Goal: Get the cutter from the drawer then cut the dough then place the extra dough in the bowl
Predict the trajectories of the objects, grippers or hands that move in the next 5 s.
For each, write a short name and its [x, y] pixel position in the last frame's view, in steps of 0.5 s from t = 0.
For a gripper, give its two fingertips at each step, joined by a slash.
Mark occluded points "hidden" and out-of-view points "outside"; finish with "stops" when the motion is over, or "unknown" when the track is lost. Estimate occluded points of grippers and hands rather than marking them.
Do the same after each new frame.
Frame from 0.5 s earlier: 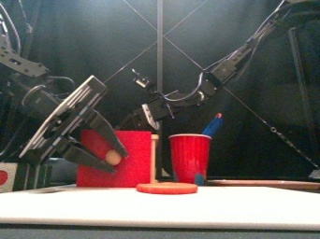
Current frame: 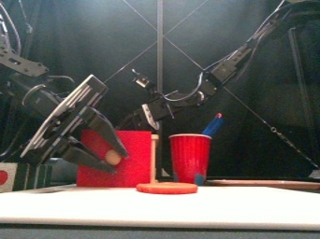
left gripper: [127, 157]/[115, 172] [126, 131]/[115, 147] [124, 104]/[116, 123] [119, 79]/[114, 98] [103, 54]/[102, 70] [87, 30]/[91, 43] [74, 10]/[81, 21] [75, 11]/[81, 22] [75, 15]/[82, 26] [76, 22]/[82, 32] [78, 27]/[84, 37]
right gripper: [107, 137]/[112, 138] [107, 137]/[112, 138] [107, 137]/[112, 138] [108, 135]/[112, 137] [112, 127]/[117, 131] [117, 120]/[122, 125] [120, 117]/[126, 125] [119, 138]/[126, 145] [125, 145]/[133, 151] [122, 146]/[130, 151] [124, 123]/[129, 126]

